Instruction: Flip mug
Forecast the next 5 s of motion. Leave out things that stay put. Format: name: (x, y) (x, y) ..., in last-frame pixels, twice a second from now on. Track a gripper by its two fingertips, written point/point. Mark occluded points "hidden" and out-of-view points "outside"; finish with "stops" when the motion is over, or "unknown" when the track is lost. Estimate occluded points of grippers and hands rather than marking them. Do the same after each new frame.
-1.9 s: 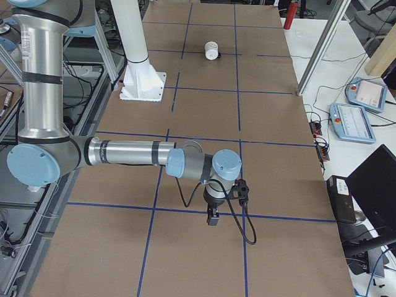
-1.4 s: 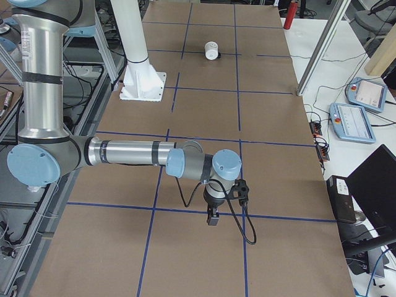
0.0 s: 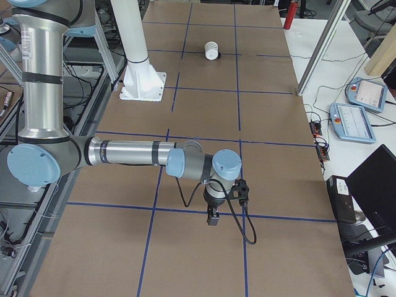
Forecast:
white mug with black handle: (212, 51) (212, 51) (212, 51) (212, 51) (212, 51) (212, 51) (212, 50) (212, 49) (212, 48) (215, 52) (216, 62)
robot's left gripper: outside/(237, 1) (235, 18)/(234, 20) (224, 31)/(225, 29) (219, 38)/(219, 35) (213, 44)/(214, 40) (211, 49)/(211, 45) (210, 50)/(210, 47) (210, 48)/(210, 48) (210, 45)/(210, 45) (217, 53)/(217, 53) (218, 66)/(218, 66)

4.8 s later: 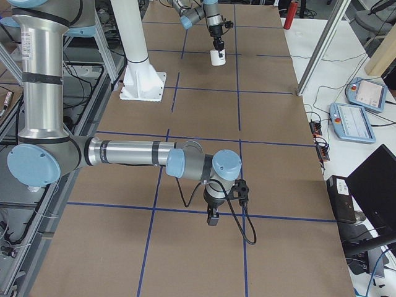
white mug with black handle: (218, 58) (213, 68) (208, 79) (207, 81) stops
robot's left gripper: (219, 60)/(219, 60) (215, 75)/(216, 75) (209, 84)/(209, 84) (209, 86)/(209, 86) (208, 87)/(208, 87) (205, 83)/(208, 89) (210, 64)/(212, 71) (226, 40)/(226, 46) (239, 11)/(237, 16) outside outside

